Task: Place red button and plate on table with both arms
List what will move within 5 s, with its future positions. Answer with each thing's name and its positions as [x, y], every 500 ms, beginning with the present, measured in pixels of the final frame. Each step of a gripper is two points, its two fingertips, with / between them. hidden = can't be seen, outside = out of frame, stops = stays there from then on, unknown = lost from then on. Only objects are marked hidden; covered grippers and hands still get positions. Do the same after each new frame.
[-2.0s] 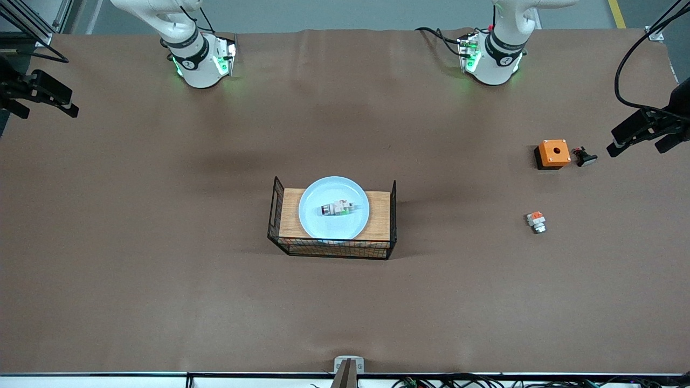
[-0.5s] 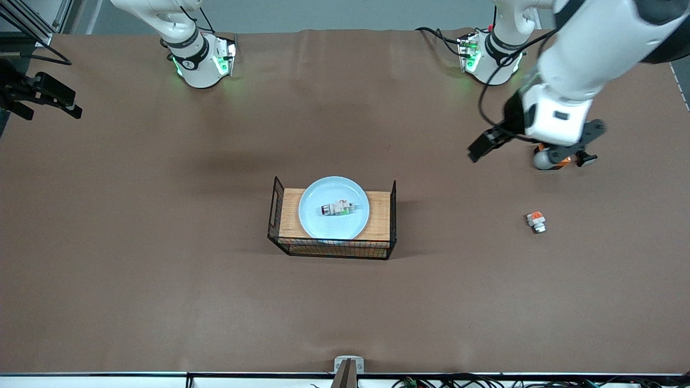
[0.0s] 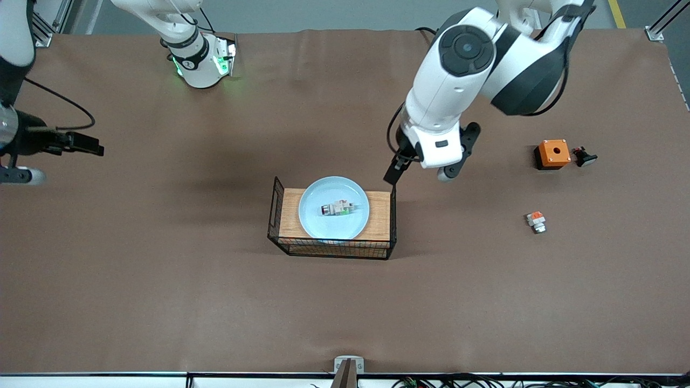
red button with white and green body: [336, 208] [336, 208] [336, 208] [336, 208] [336, 208] [336, 208] [336, 208] [334, 209] [352, 187] [410, 161] [481, 139]
robot's left gripper: [392, 179]/[410, 149] [370, 206]/[368, 171] [361, 225]/[353, 191] [345, 220]/[339, 187] [341, 218]/[336, 186] [343, 219]/[339, 190] [341, 213]/[339, 202] [339, 216]/[337, 204] [357, 195]/[357, 183] [414, 174]/[419, 162] [487, 149]/[496, 140]
robot's right gripper: [62, 150]/[101, 151] [59, 158]/[96, 160] [69, 155]/[106, 161] [79, 153]/[115, 162] [84, 153]/[121, 161] [84, 152]/[121, 161] [81, 152]/[118, 162] [97, 149]/[131, 166] [175, 130]/[201, 158] [264, 123]/[276, 156] [304, 149]/[308, 181]

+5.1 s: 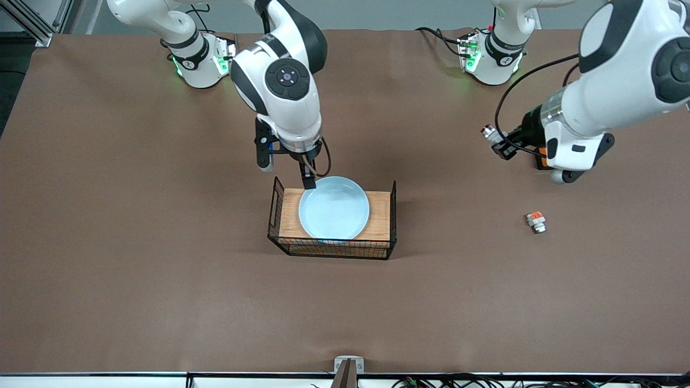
light blue plate: [334, 209] [334, 209] [334, 209] [334, 209] [338, 209] [343, 209] [347, 209] [346, 194] [336, 152] [240, 178] [151, 209]
red button with white and green body: [494, 136] [519, 153] [510, 184] [502, 195] [500, 203] [498, 212] [496, 220] stops
robot's left gripper: [494, 150]/[504, 141] [518, 166]/[530, 162] [506, 192]/[518, 190] [497, 202]/[507, 201] [495, 216]/[506, 216] [491, 225]/[501, 224] [486, 227]/[510, 227] [496, 232]/[527, 231] [518, 215]/[553, 213] [559, 187]/[599, 185] [583, 172]/[625, 168]
robot's right gripper: [307, 152]/[311, 183] [328, 161]/[330, 191] [334, 163]/[336, 191] [335, 164]/[337, 191] [338, 170]/[340, 187] [341, 179]/[341, 180] [342, 177]/[342, 179] [337, 157]/[338, 158] [316, 115]/[317, 116] [210, 152]/[212, 153] [108, 207]/[109, 207]

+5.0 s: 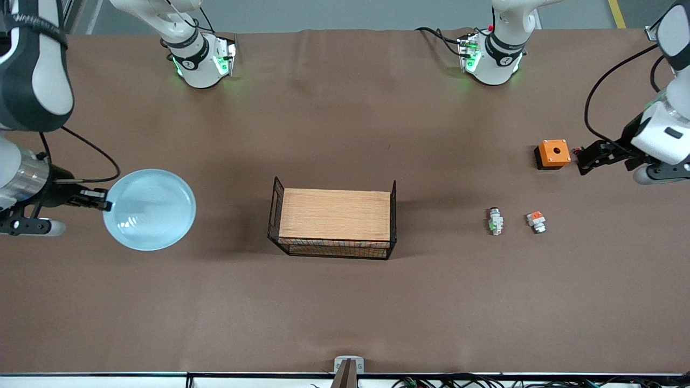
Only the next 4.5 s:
light blue plate: [150, 209] [131, 210] [143, 216] [158, 223] stops
robot's left gripper: [583, 172]/[626, 167] [588, 171]/[632, 166] [591, 171]/[635, 166] [601, 167]/[646, 163] [607, 165]/[653, 160] [607, 149]/[654, 144] [605, 149]/[652, 144] [601, 148]/[646, 145] stops
robot's right gripper: [107, 208]/[108, 208] [94, 215]/[95, 215] [113, 220]/[114, 219] [124, 227]/[127, 227] [113, 238]/[133, 232] [98, 215]/[129, 212] [83, 172]/[118, 173] [54, 144]/[93, 149] [41, 133]/[83, 136] [32, 113]/[77, 115]

